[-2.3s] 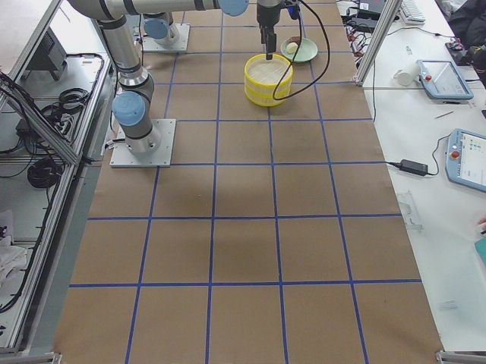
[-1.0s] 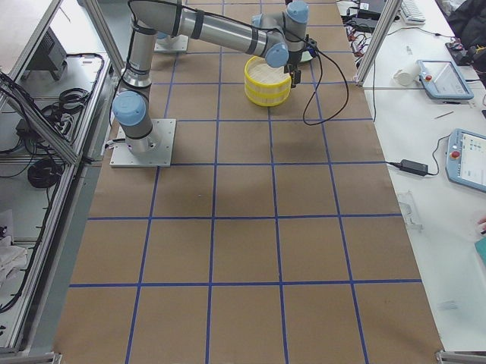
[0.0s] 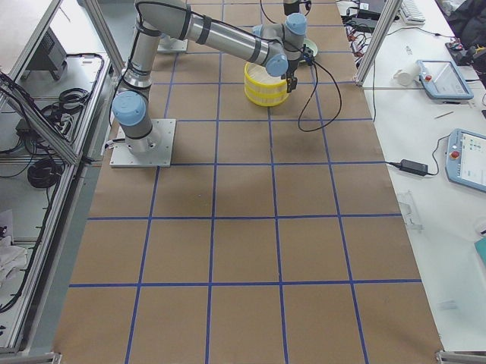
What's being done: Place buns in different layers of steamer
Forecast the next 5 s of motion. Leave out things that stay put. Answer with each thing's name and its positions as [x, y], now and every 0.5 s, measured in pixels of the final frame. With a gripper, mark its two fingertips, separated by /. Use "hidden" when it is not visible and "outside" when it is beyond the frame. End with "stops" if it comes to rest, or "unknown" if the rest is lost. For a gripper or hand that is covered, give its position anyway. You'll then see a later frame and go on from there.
yellow steamer layer with white liner: [267, 74] [267, 74] [268, 74] [269, 73] [270, 71] [271, 69] [272, 74] [272, 81] [273, 89] stops
robot's left gripper: [293, 33]/[294, 40] [291, 36]/[294, 43] [291, 40]/[295, 46] [290, 43]/[294, 49] [289, 44]/[294, 50] [289, 44]/[293, 50] [291, 47]/[292, 48] [292, 37]/[293, 38] [285, 49]/[286, 50] [276, 66]/[277, 66] [272, 73]/[273, 75]
robot's right gripper: [283, 80]/[289, 93] [284, 83]/[287, 91] [284, 86]/[286, 90] [282, 86]/[283, 88] [278, 81]/[278, 83] [279, 82]/[280, 84] [281, 99]/[281, 101] [280, 107]/[281, 108] stops

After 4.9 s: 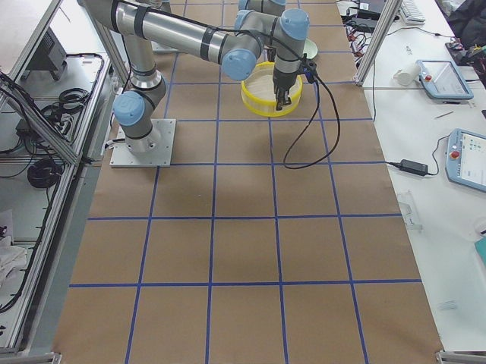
yellow steamer layer with white liner: [271, 89] [271, 88] [273, 85] [277, 74] [282, 64] [281, 65] [280, 67] [279, 69] stops
robot's left gripper: [273, 73]/[273, 73] [271, 67]/[276, 73] [277, 46]/[281, 54] [285, 28]/[288, 37] [290, 24]/[291, 33] [291, 33]/[292, 41] [296, 36]/[298, 44] [296, 39]/[297, 45] [297, 40]/[297, 42] [293, 31]/[294, 32] [292, 27]/[292, 28]
robot's right gripper: [278, 108]/[279, 110] [278, 108]/[279, 109] [279, 104]/[280, 106] [283, 92]/[283, 94] [283, 78]/[283, 80] [281, 78]/[281, 80] [278, 81]/[278, 82] [279, 83]/[279, 85] stops

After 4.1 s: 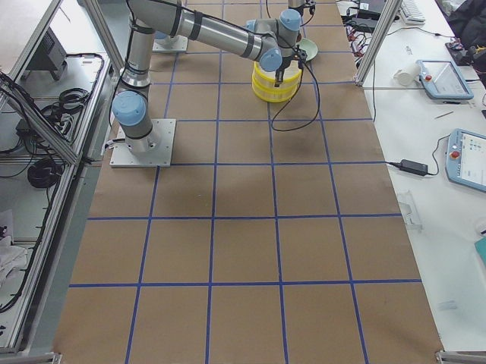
robot's left gripper: [297, 38]/[297, 40] [293, 29]/[293, 30] [292, 27]/[292, 28] [292, 27]/[292, 28] [292, 27]/[292, 28] [289, 35]/[289, 36] [279, 50]/[279, 51] [274, 59]/[274, 60] [271, 55]/[275, 63] [275, 45]/[279, 53] [277, 19]/[280, 28]
robot's right gripper: [277, 85]/[277, 87] [276, 86]/[276, 87] [276, 85]/[276, 87] [277, 83]/[276, 90] [282, 71]/[281, 86] [277, 61]/[278, 77] [272, 50]/[273, 66] stops

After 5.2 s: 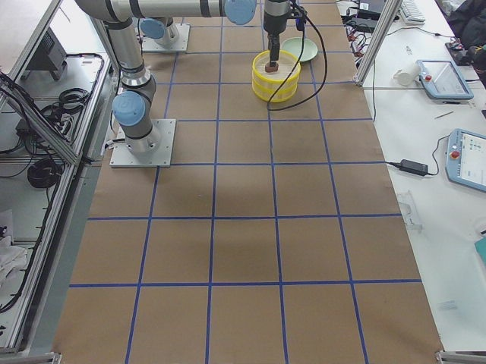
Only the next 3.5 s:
robot's left gripper: [275, 10]/[278, 20] outside outside stops

